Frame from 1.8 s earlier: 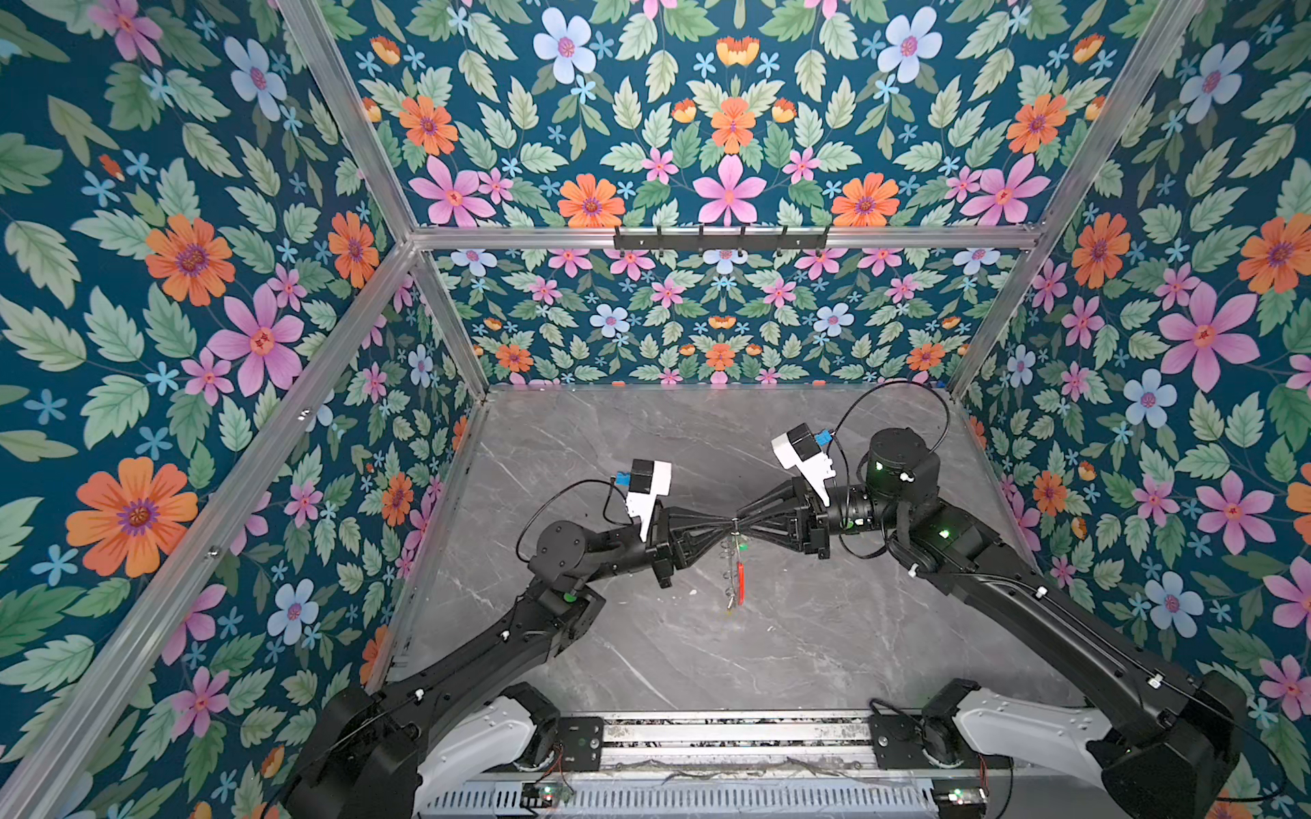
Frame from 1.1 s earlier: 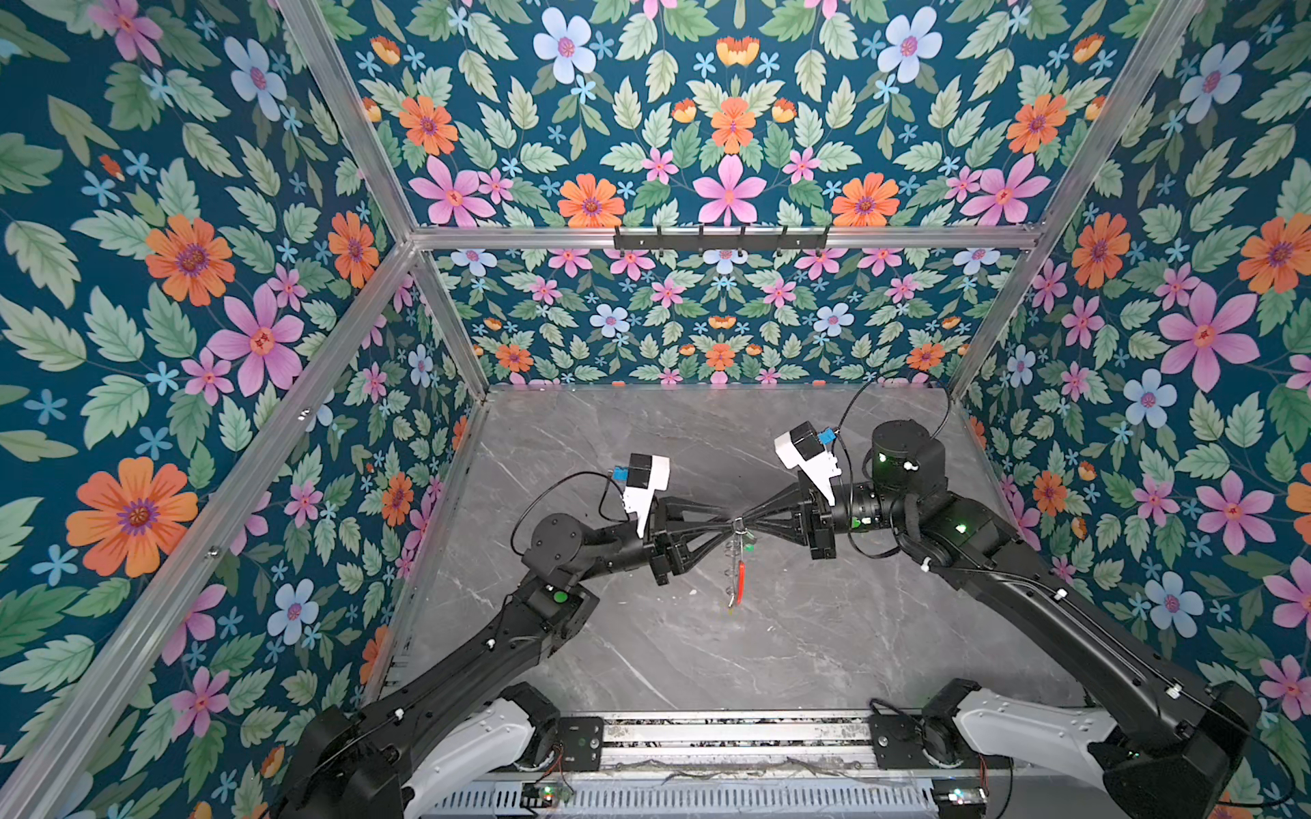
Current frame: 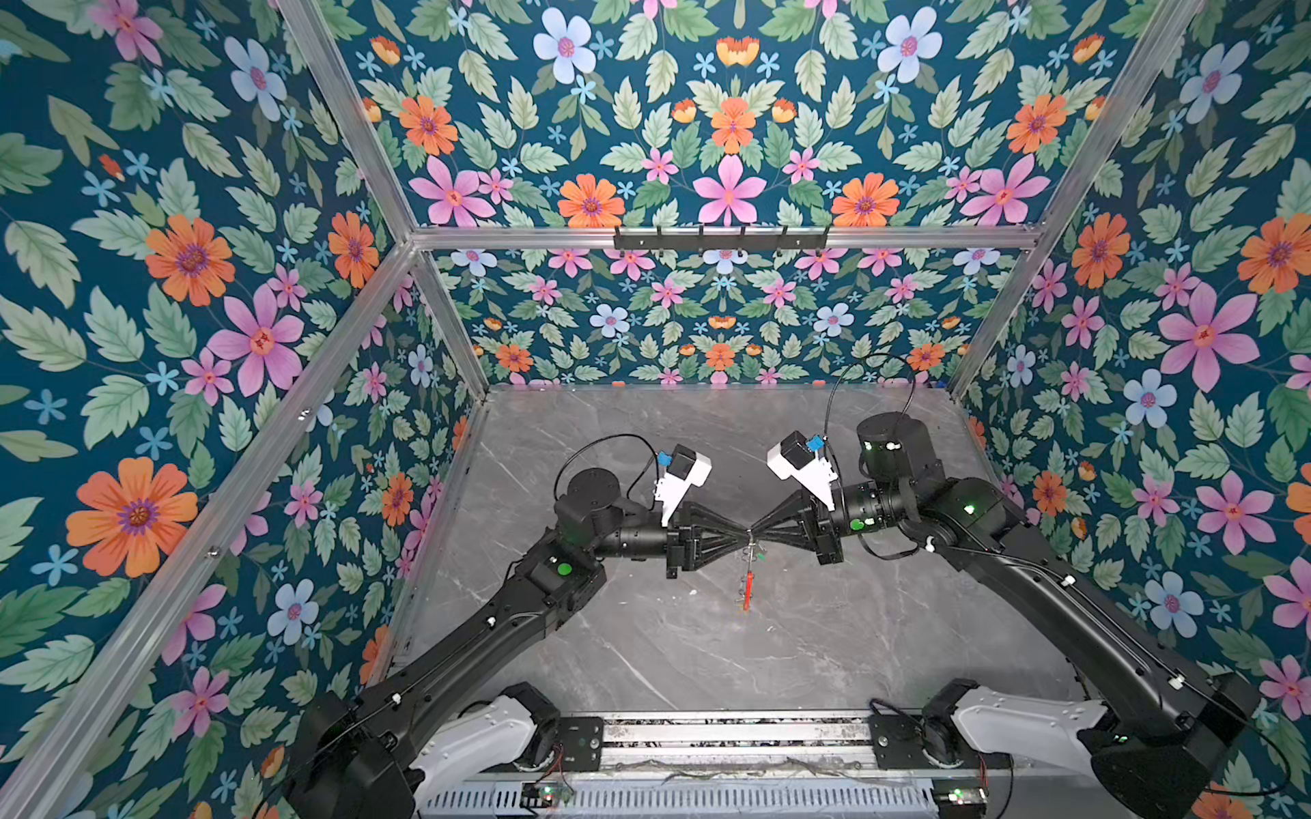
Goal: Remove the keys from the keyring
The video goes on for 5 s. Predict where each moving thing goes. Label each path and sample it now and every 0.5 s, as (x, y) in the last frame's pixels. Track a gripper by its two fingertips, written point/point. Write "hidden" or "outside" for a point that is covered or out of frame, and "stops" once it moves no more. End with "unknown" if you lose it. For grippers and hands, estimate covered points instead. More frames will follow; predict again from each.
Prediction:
large metal keyring with red grip: (748, 577) (746, 577) (743, 573) (738, 567) (733, 563) stops
key with yellow tag: (746, 608) (739, 610) (737, 608) (736, 604) (727, 599) (728, 594) (711, 599) (730, 584) (728, 597) stops
robot's left gripper: (747, 533)/(749, 540) (748, 537)/(749, 537) (742, 536)/(742, 536) (738, 522)/(738, 522) (738, 519)/(738, 519) stops
robot's right gripper: (754, 532)/(754, 532) (749, 531)/(749, 531) (750, 536)/(754, 514) (750, 551)/(758, 522) (745, 532)/(747, 525) (742, 534)/(742, 533) (732, 544)/(733, 542) (746, 561)/(750, 535) (747, 504)/(750, 487) (733, 512)/(734, 504) (733, 510)/(733, 509)

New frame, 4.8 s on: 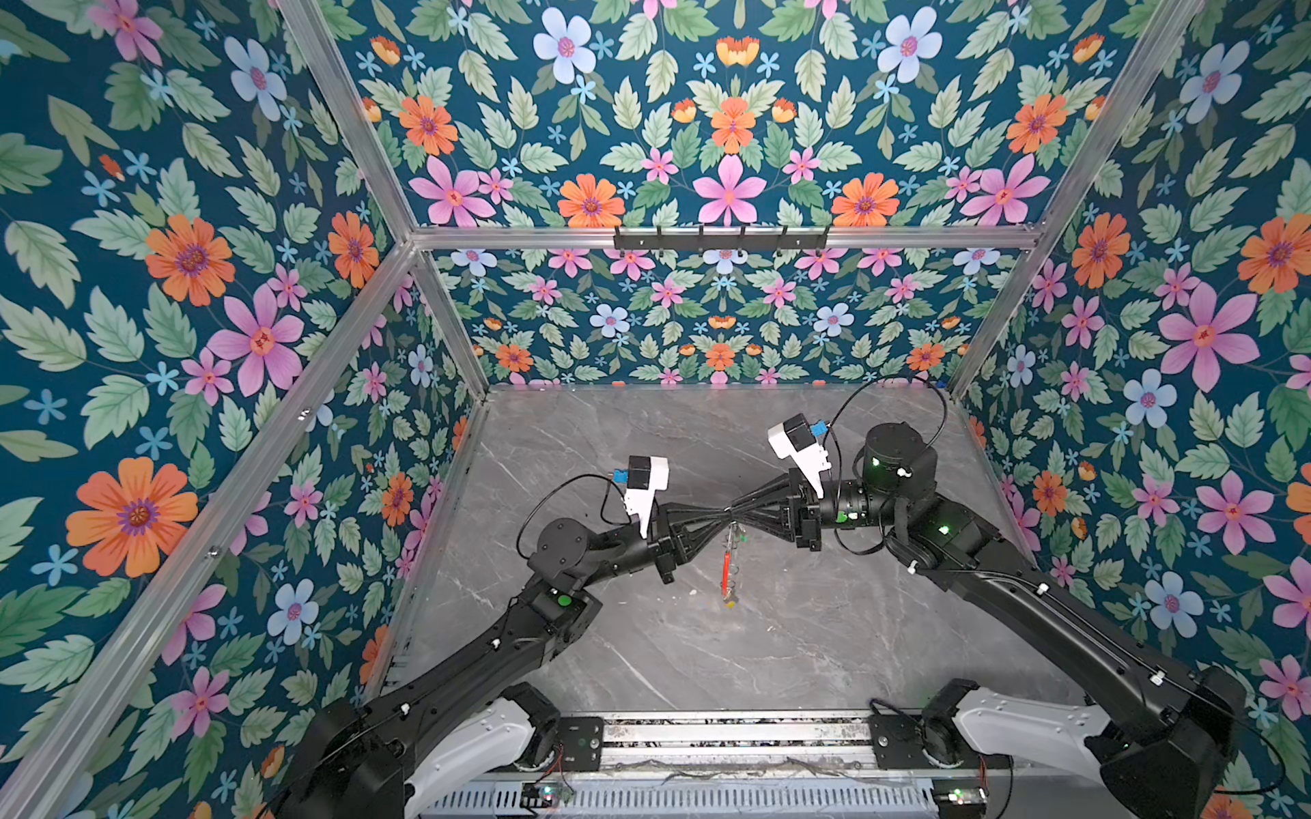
robot's left gripper: (730, 515)/(730, 515) (729, 509)/(733, 520) (742, 525)/(745, 535) (746, 534)/(747, 538) (743, 538)/(743, 538) (733, 531)/(733, 531) (734, 527)/(734, 527) (731, 522)/(731, 523) stops
robot's right gripper: (733, 513)/(733, 507) (739, 511)/(739, 510) (752, 529)/(752, 528) (751, 532)/(751, 532) (749, 536)/(750, 525) (758, 542)/(763, 514) (747, 544)/(750, 520) (743, 538)/(743, 536) (736, 545)/(736, 544) (731, 551)/(731, 550) (753, 556)/(757, 531)

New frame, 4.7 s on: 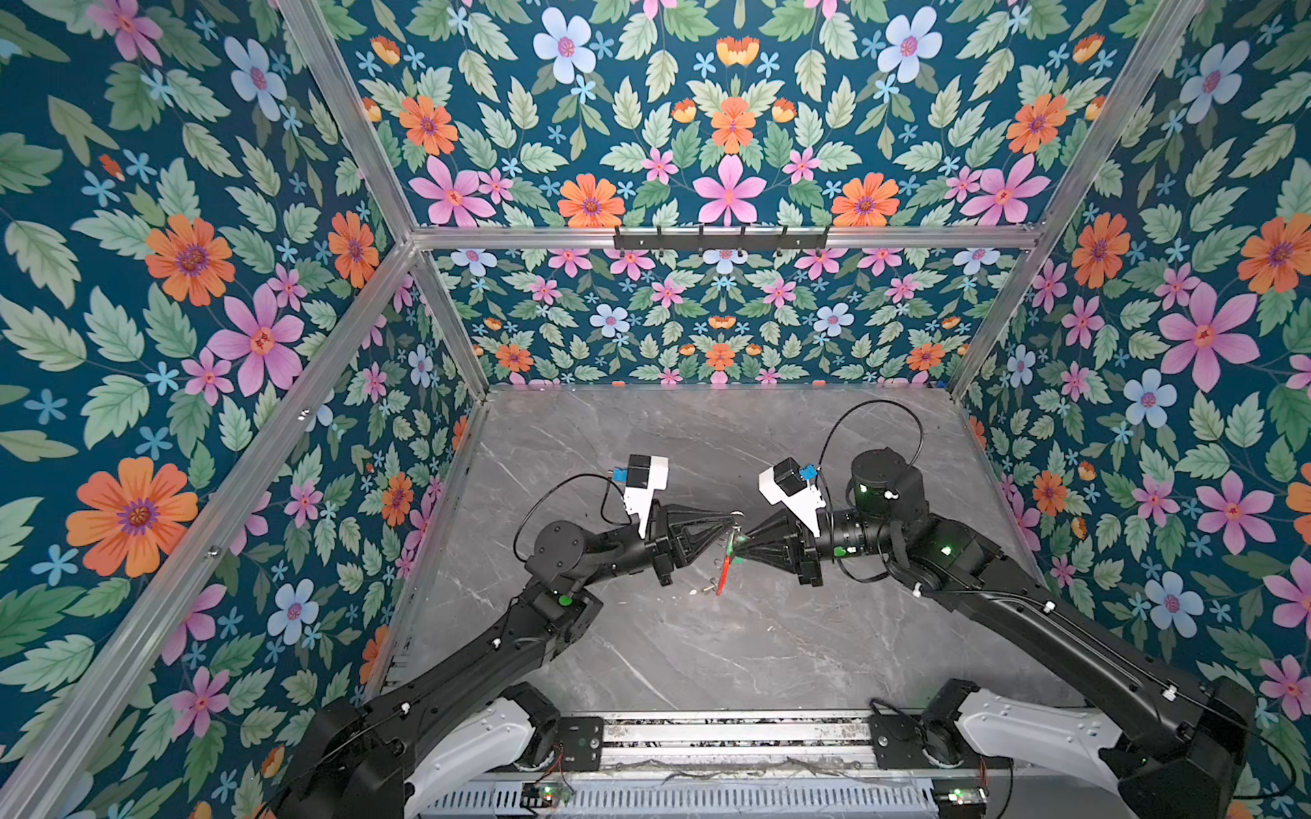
large metal keyring with red grip: (725, 559) (733, 558) (741, 557) (731, 555) (722, 554) (733, 566) (740, 575) (742, 578) (745, 581) (743, 571) (737, 569)
key with yellow tag: (709, 590) (730, 594) (748, 597) (728, 590) (709, 584) (711, 597) (720, 605) (735, 607) (747, 608) (741, 606) (730, 606)
robot's left gripper: (731, 517)/(731, 517) (729, 516)/(729, 516) (725, 512)/(725, 512) (723, 509)/(723, 509) (723, 503)/(726, 513) (729, 518)/(734, 530) (741, 532)/(744, 539) (744, 538)/(746, 542) (743, 539)/(743, 540) (734, 531)/(734, 531) (731, 520)/(731, 520)
robot's right gripper: (735, 551)/(735, 545) (753, 532)/(759, 506) (736, 514)/(737, 500) (733, 513)/(733, 509) (735, 512)/(735, 511) (751, 530)/(751, 529) (750, 541)/(750, 540) (749, 542)/(749, 541) (744, 542)/(744, 540) (751, 549)/(756, 525) (747, 552)/(750, 523)

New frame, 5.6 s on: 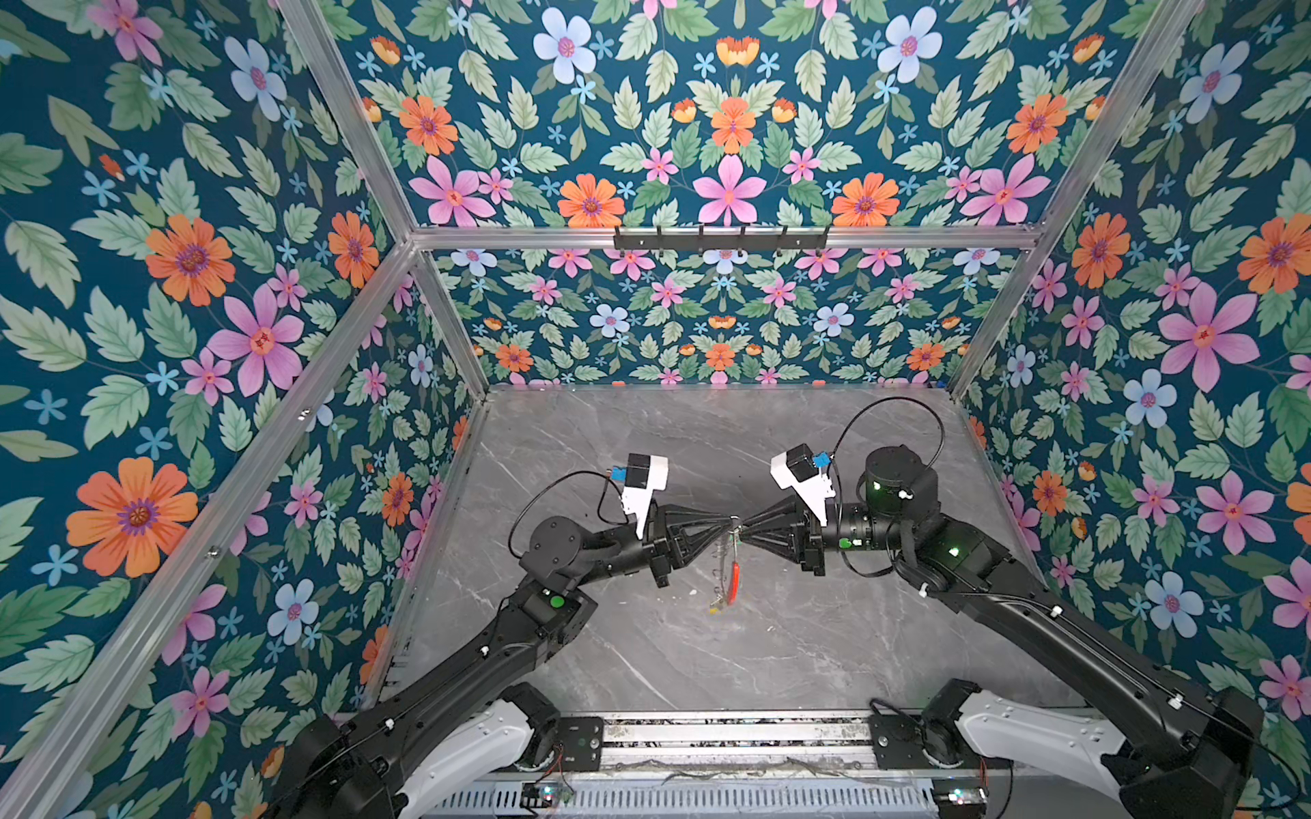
large metal keyring with red grip: (729, 567) (741, 558) (726, 557) (698, 551) (717, 552) (723, 555) (703, 559) (707, 563) (706, 559) (700, 557) (696, 549)
key with green tag: (735, 541) (733, 542) (722, 543) (717, 535) (720, 541) (731, 555) (754, 547) (780, 553) (773, 575) stops
key with yellow tag: (717, 606) (738, 587) (726, 593) (689, 586) (700, 587) (742, 588) (694, 588) (694, 602) (705, 586) (693, 581) (693, 580)
robot's left gripper: (731, 520)/(731, 520) (726, 514)/(726, 515) (724, 511)/(724, 511) (725, 506)/(725, 506) (721, 505)/(721, 505) (713, 511)/(713, 511) (708, 517)/(708, 517) (699, 522)/(699, 522) stops
robot's right gripper: (740, 535)/(741, 528) (739, 535)/(739, 534) (727, 540)/(727, 538) (715, 535)/(715, 534) (717, 540)/(717, 539) (734, 543)/(735, 542) (758, 536)/(759, 535) (785, 542)/(785, 542) (776, 567)/(777, 566) (772, 564)/(782, 564) (778, 538)/(800, 538)

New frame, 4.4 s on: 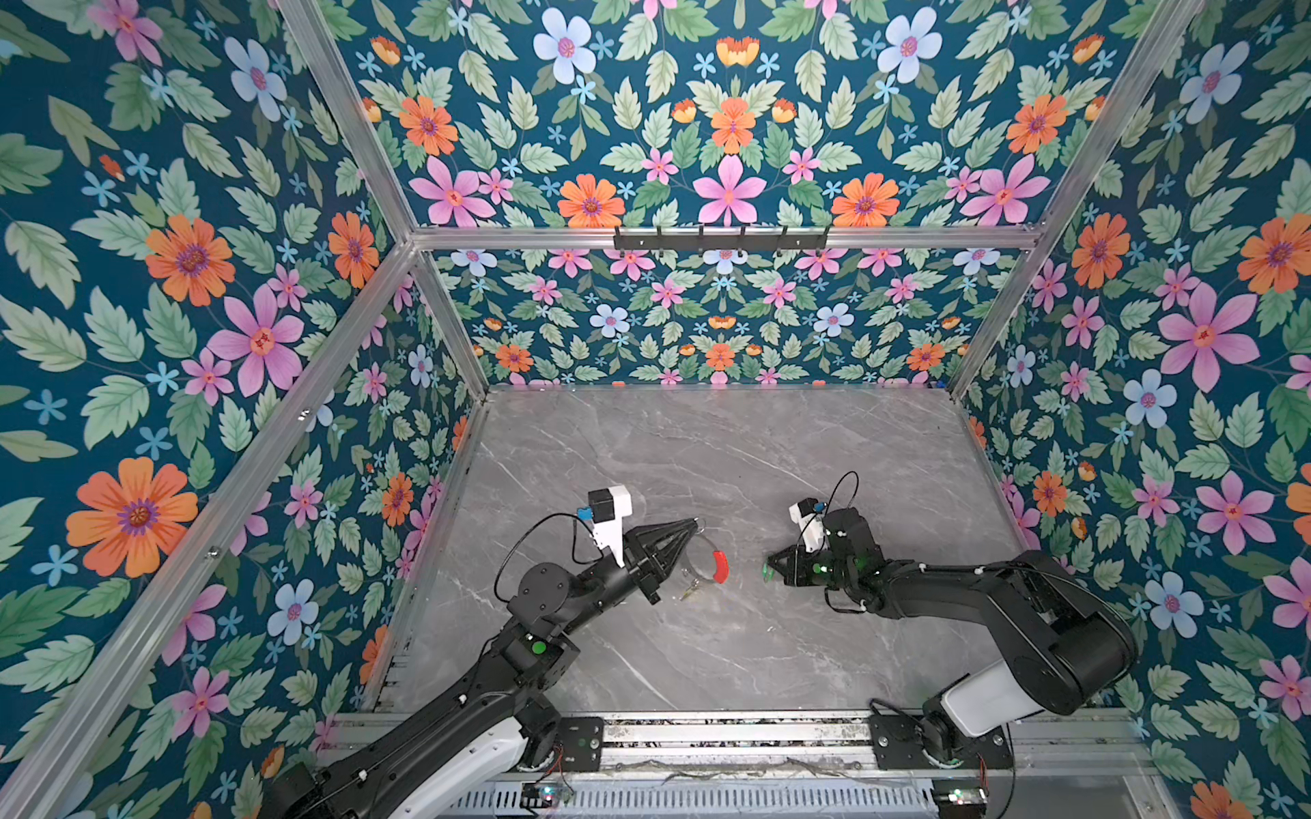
large metal keyring with red grip: (701, 559) (697, 551) (693, 542) (695, 537) (702, 532) (754, 506) (750, 532) (744, 526) (723, 495) (708, 475) (702, 473)
key with yellow tag: (692, 581) (693, 581) (694, 580) (699, 575) (698, 578) (744, 557) (737, 596) (731, 598) (730, 565) (725, 545) (718, 544)
robot's left gripper: (695, 523)/(695, 523) (695, 524)/(695, 524) (685, 501)/(685, 501) (684, 492)/(684, 492) (683, 491)/(685, 492) (683, 512)/(698, 525) (711, 531)/(718, 546) (723, 533)/(723, 533) (710, 505)/(710, 506) (691, 486)/(691, 486) (687, 486)/(687, 486)
robot's right gripper: (772, 562)/(773, 562) (777, 549)/(799, 551) (749, 547)/(767, 528) (687, 548)/(707, 519) (694, 530)/(696, 528) (756, 504)/(757, 502) (753, 525)/(753, 523) (746, 522)/(745, 520) (763, 520)/(768, 504) (735, 539)/(748, 521) (718, 533)/(734, 516)

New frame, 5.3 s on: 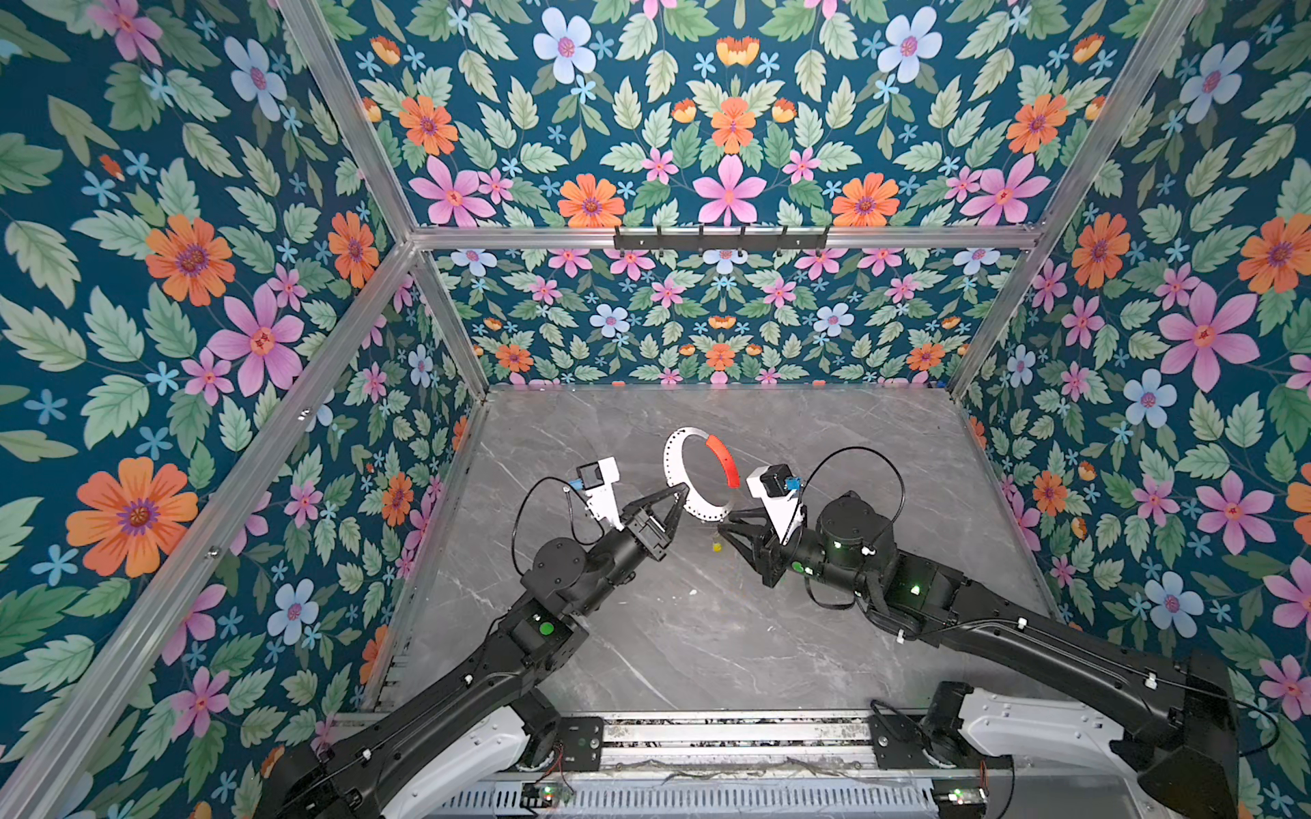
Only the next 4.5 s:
large metal keyring with red grip: (701, 473) (699, 475) (699, 477) (700, 478) (726, 493) (772, 517) (742, 545) (740, 585) (743, 588) (735, 575)
key with yellow tag: (717, 543) (715, 538) (716, 532) (718, 526) (737, 519) (773, 509) (752, 538) (742, 564) stops
robot's left gripper: (686, 486)/(687, 486) (686, 487)/(686, 487) (685, 487)/(686, 487) (688, 494)/(691, 494) (688, 498)/(698, 498) (684, 508)/(696, 510) (719, 513)/(729, 526) (740, 527)/(744, 536) (744, 534)/(746, 542) (745, 539)/(746, 542)
robot's right gripper: (720, 528)/(729, 518) (723, 525)/(724, 524) (726, 526)/(726, 525) (734, 515)/(734, 515) (733, 516)/(733, 516) (770, 489)/(771, 489) (757, 529)/(757, 528) (752, 547)/(752, 546) stops

